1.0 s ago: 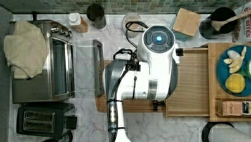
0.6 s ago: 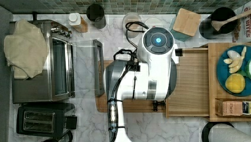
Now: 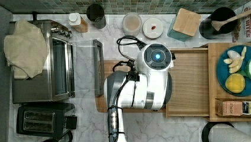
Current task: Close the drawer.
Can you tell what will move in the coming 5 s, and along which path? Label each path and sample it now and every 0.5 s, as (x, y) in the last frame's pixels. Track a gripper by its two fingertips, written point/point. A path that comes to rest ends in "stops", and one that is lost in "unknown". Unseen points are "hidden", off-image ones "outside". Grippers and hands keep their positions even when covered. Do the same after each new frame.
wooden drawer with black handle: (186, 82) (186, 82) (186, 82) (186, 82) (186, 82) (201, 82) (217, 82) (226, 82) stops
gripper: (142, 72)/(139, 70) (137, 72)/(134, 72) (135, 73)/(131, 73) (139, 78)/(136, 78) (152, 78)/(149, 79) (167, 79)/(164, 80) (184, 78)/(181, 78) (195, 77)/(192, 78) stops

